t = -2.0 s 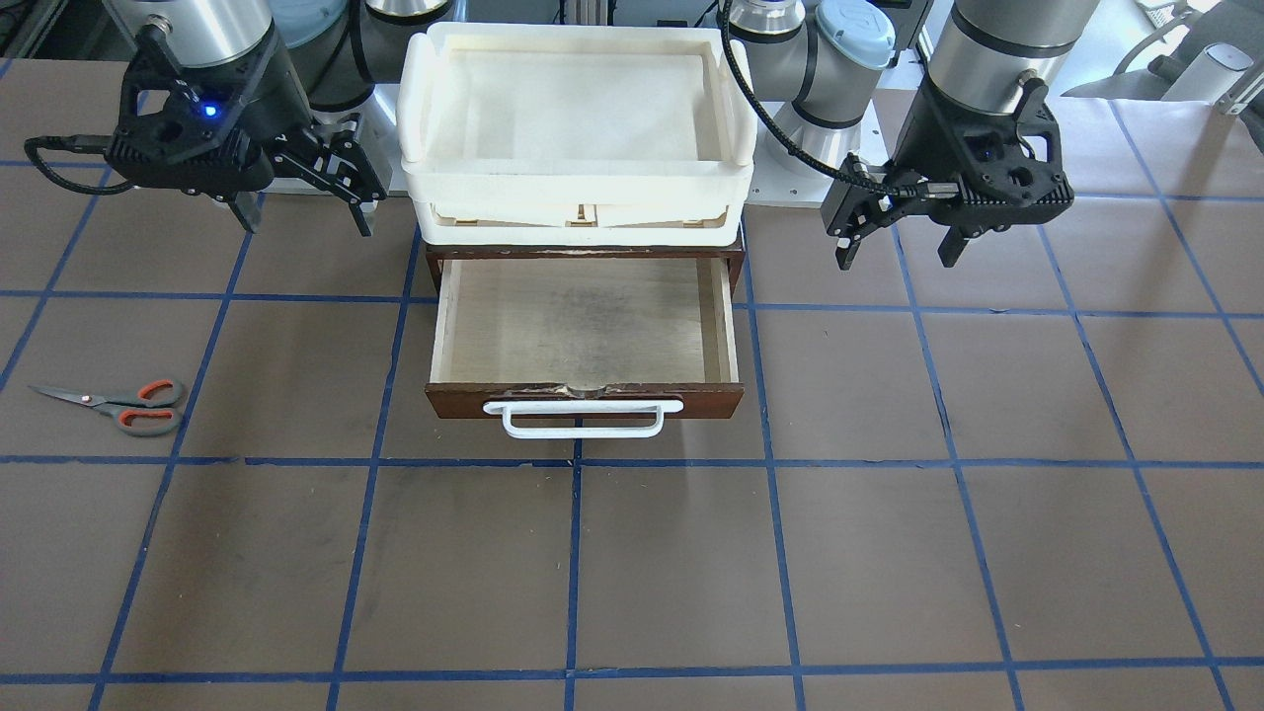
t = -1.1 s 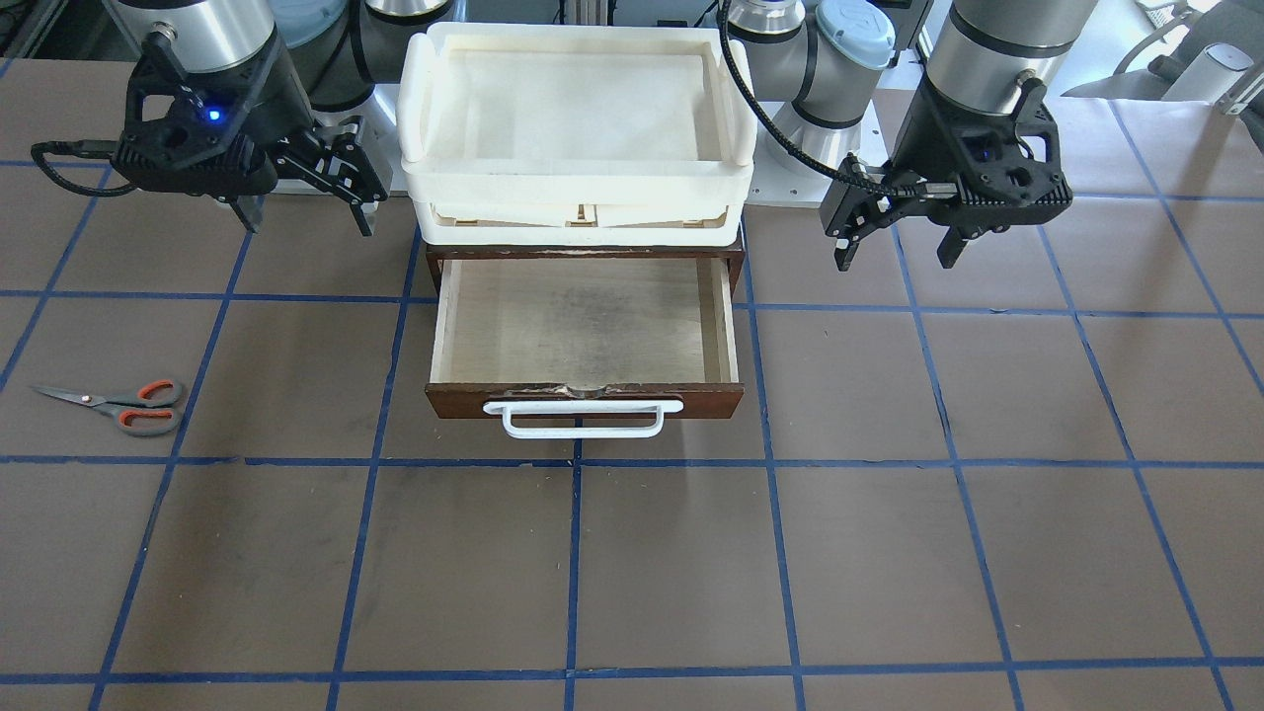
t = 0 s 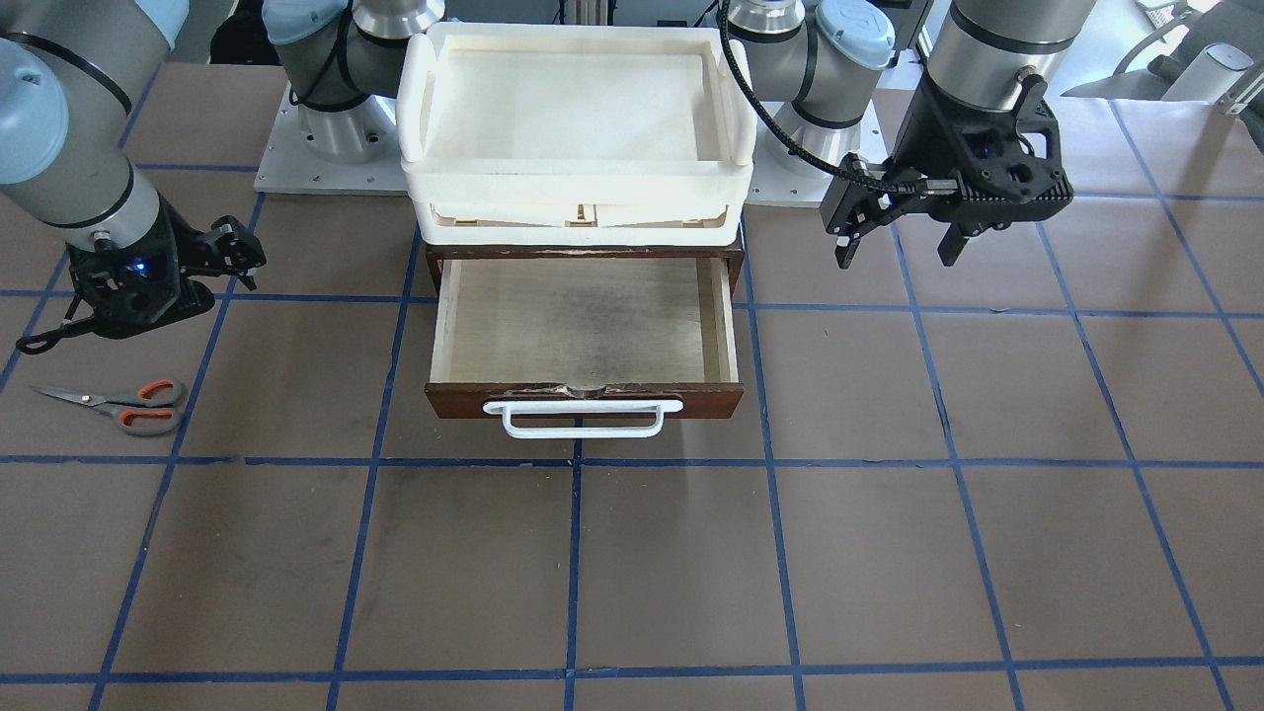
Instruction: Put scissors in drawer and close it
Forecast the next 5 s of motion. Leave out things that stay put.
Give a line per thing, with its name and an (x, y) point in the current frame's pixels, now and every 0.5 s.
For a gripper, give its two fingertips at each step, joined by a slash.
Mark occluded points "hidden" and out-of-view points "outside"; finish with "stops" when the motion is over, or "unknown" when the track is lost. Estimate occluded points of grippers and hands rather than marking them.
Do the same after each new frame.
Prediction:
orange and grey scissors: (119, 405) (119, 405) (119, 405) (119, 405) (119, 405) (119, 405) (119, 405) (119, 405) (108, 412) (96, 419) (121, 414)
robot's right gripper: (286, 264)/(208, 290) (200, 279)/(135, 323) (142, 305)/(101, 364) (162, 326)/(141, 383) (171, 339)/(154, 392) (160, 348)/(144, 393) (164, 357)/(154, 388) (164, 363)/(157, 384) (152, 370)/(144, 392) (139, 385)/(130, 407) (147, 390)/(137, 417)

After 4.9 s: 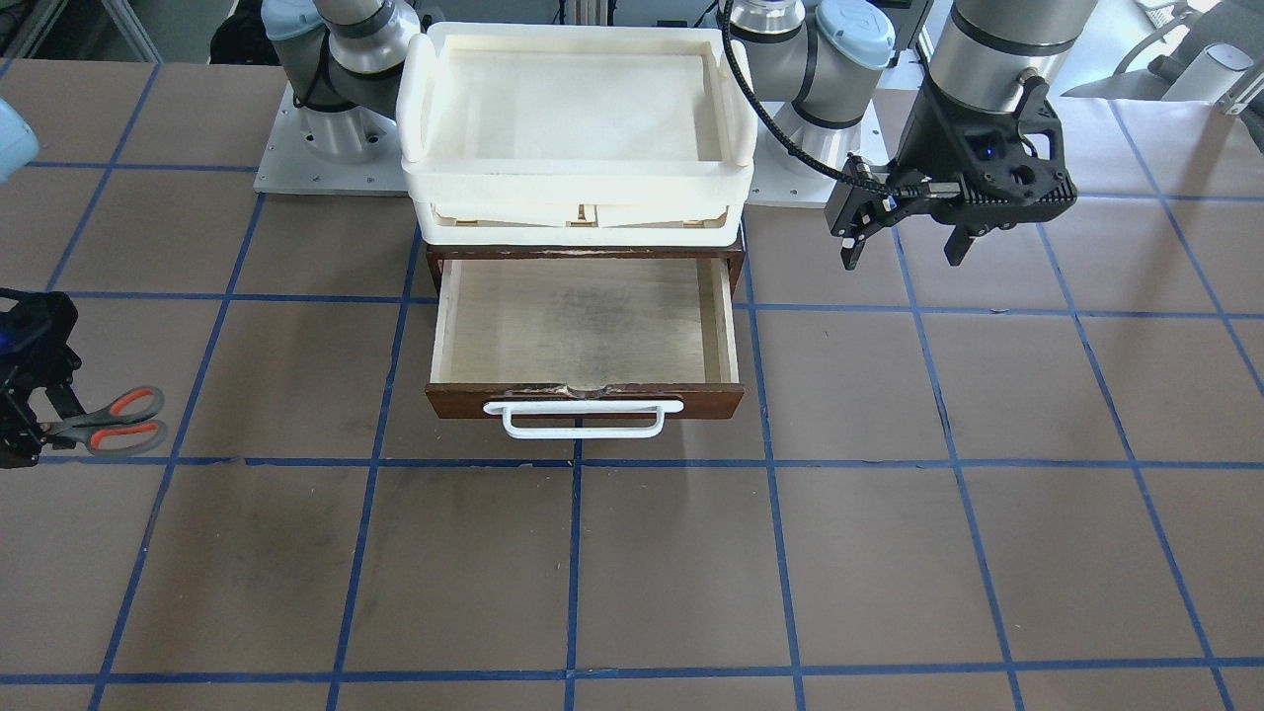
orange and grey scissors: (87, 425) (240, 379) (392, 335) (543, 304) (573, 319) (599, 334) (602, 356) (604, 367) stops
robot's left gripper: (952, 248)/(855, 254) (952, 247)/(855, 254) (952, 248)/(855, 254) (953, 247)/(856, 254) (952, 247)/(855, 254) (953, 248)/(856, 255) (954, 248)/(857, 254) (953, 247)/(856, 253) (960, 245)/(862, 252) (994, 246)/(893, 259) (951, 283)/(855, 291)
robot's right gripper: (137, 390)/(128, 416) (231, 370)/(224, 400) (408, 317)/(409, 347) (536, 288)/(541, 315) (585, 300)/(590, 326) (600, 307)/(604, 333) (602, 309)/(606, 335) (594, 282)/(601, 351) (557, 274)/(537, 345) (474, 265)/(411, 329) (427, 251)/(332, 293)

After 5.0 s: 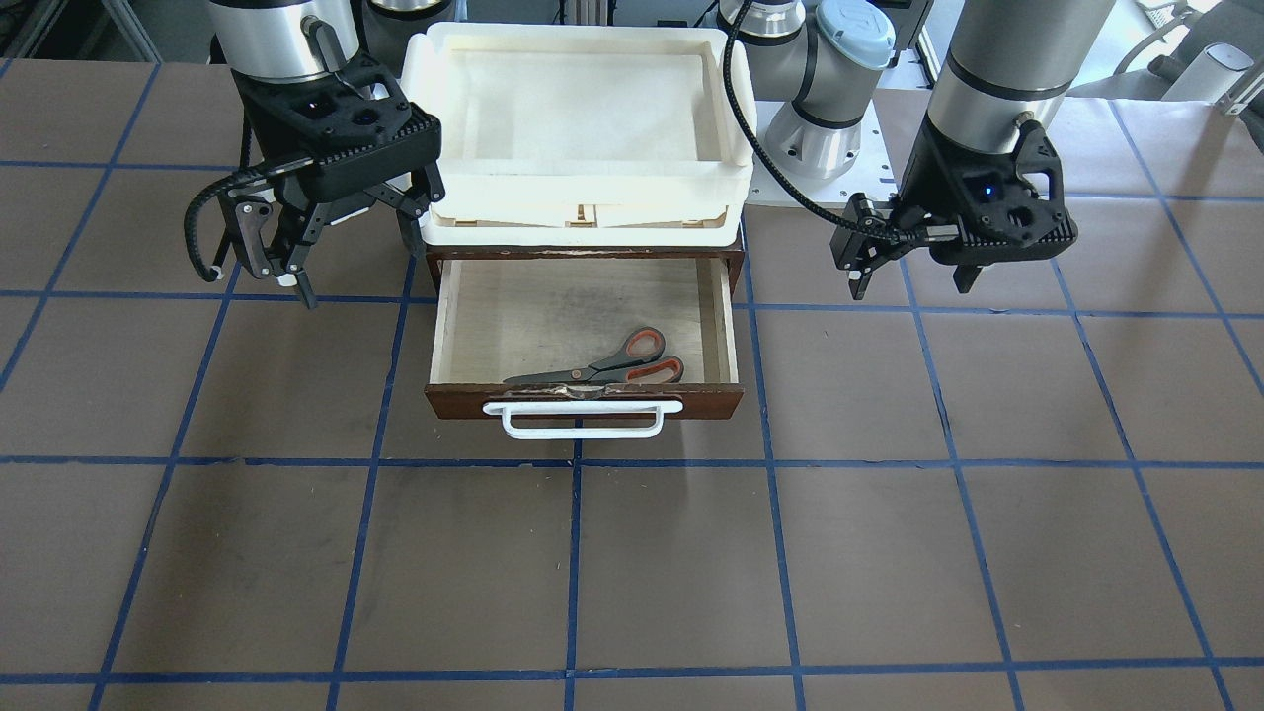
orange and grey scissors: (604, 367) (604, 367) (604, 367) (604, 367) (604, 367) (604, 364) (604, 361) (604, 351) (604, 333) (604, 322) hidden
wooden drawer with white handle: (585, 342) (585, 342) (585, 342) (585, 342) (585, 342) (585, 339) (585, 337) (585, 330) (586, 320) (587, 313) (587, 307)
robot's left gripper: (948, 286)/(853, 293) (862, 339)/(771, 343) (783, 390)/(695, 397) (714, 433)/(632, 441) (685, 453)/(609, 462) (676, 442)/(602, 453) (679, 419)/(605, 431) (678, 398)/(603, 410) (683, 373)/(608, 386) (686, 354)/(611, 367) (691, 331)/(617, 345)
robot's right gripper: (426, 251)/(330, 291) (425, 229)/(325, 246) (424, 210)/(324, 216) (424, 218)/(323, 222) (417, 239)/(314, 242) (393, 240)/(290, 240) (392, 230)/(290, 228) stops

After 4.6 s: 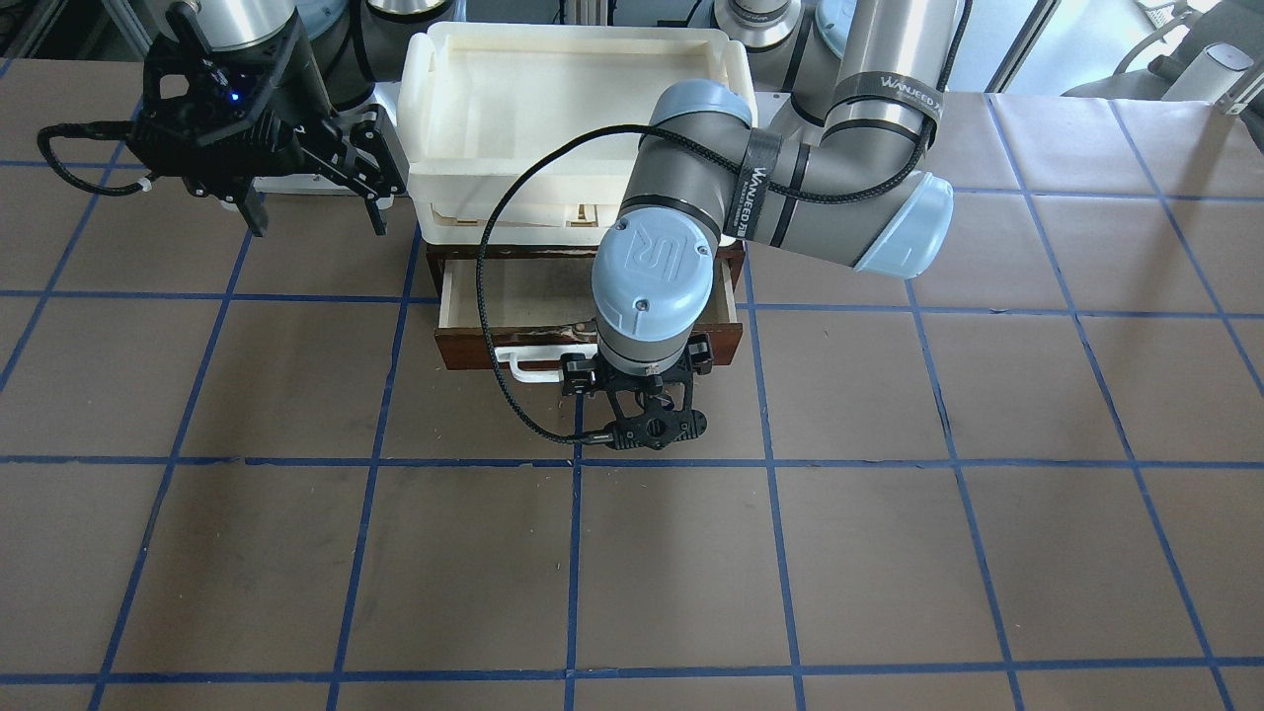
robot's left gripper: (688, 349)/(613, 362) (692, 326)/(618, 341) (691, 309)/(618, 325) (693, 297)/(621, 312) (696, 289)/(624, 305) (695, 287)/(623, 303) (693, 286)/(621, 301) (694, 281)/(623, 297) (695, 302)/(622, 317) (745, 363)/(659, 375) (873, 378)/(774, 381)

